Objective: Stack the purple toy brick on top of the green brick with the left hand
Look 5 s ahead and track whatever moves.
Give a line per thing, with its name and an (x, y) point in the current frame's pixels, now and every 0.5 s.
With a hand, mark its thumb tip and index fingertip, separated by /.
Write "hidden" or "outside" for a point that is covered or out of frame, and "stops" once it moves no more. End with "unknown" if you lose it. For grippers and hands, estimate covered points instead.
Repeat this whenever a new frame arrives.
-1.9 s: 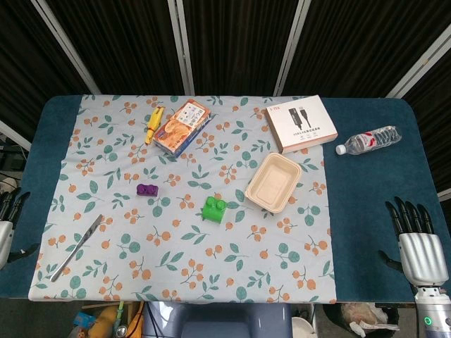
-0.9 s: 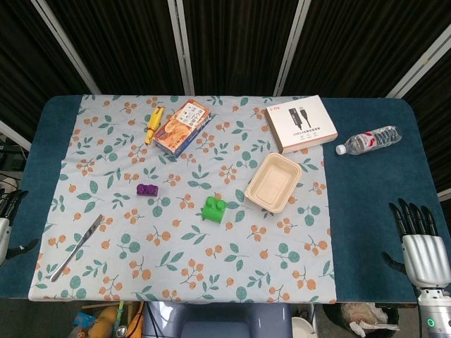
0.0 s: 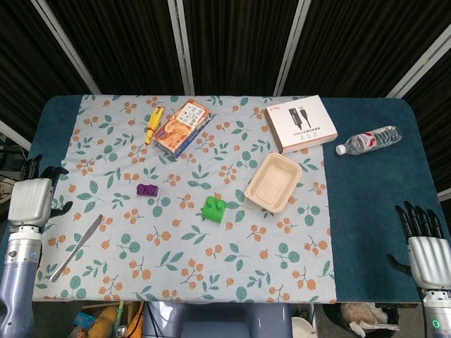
left robot hand: (71, 202)/(68, 173) (96, 196)/(93, 166) (120, 199)/(121, 171) (134, 199)/(136, 171) (147, 201)/(150, 175) (153, 201)/(157, 178) (155, 200)/(158, 180) (156, 199)/(158, 180) (153, 199)/(155, 180) stops
right robot hand: (388, 255)/(396, 206) (388, 252)/(396, 204) (394, 252)/(402, 203) (395, 250)/(404, 202) (399, 251)/(410, 202) (403, 253)/(414, 205) (407, 256)/(420, 207) (410, 257)/(424, 209) (412, 258)/(427, 210) (415, 261)/(430, 212) (417, 262)/(432, 213)

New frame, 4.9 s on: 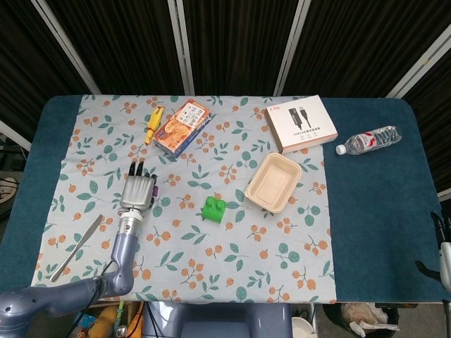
purple toy brick: (147, 190) (147, 190) (148, 191) (150, 190) (152, 184) (193, 173) (212, 184) (217, 194) (217, 198) stops
left robot hand: (153, 198)/(154, 182) (154, 197)/(156, 183) (154, 197)/(156, 183) (155, 196)/(157, 182) (157, 189)/(159, 176) (197, 179)/(201, 164) (214, 191)/(222, 175) (219, 201)/(228, 185) (218, 204)/(228, 189) stops
right robot hand: (416, 262)/(432, 213) (418, 263)/(433, 213) (419, 263)/(435, 214) (420, 264)/(436, 215) (419, 264)/(435, 215) (424, 269)/(441, 219) (425, 270)/(444, 220) (426, 270)/(445, 220) stops

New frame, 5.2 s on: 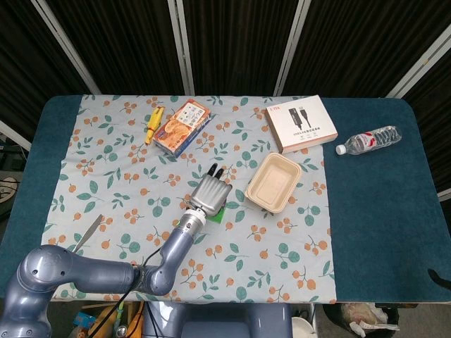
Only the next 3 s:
left robot hand: (217, 207)/(228, 193) (217, 208)/(227, 194) (216, 208)/(226, 194) (215, 209)/(226, 194) (212, 210)/(226, 187) (196, 208)/(215, 170) (159, 200)/(178, 157)
right robot hand: (428, 270)/(447, 221) (428, 270)/(447, 221) (427, 269)/(447, 220) (427, 270)/(446, 220) (425, 268)/(444, 219) (419, 265)/(434, 215) (412, 261)/(426, 210)

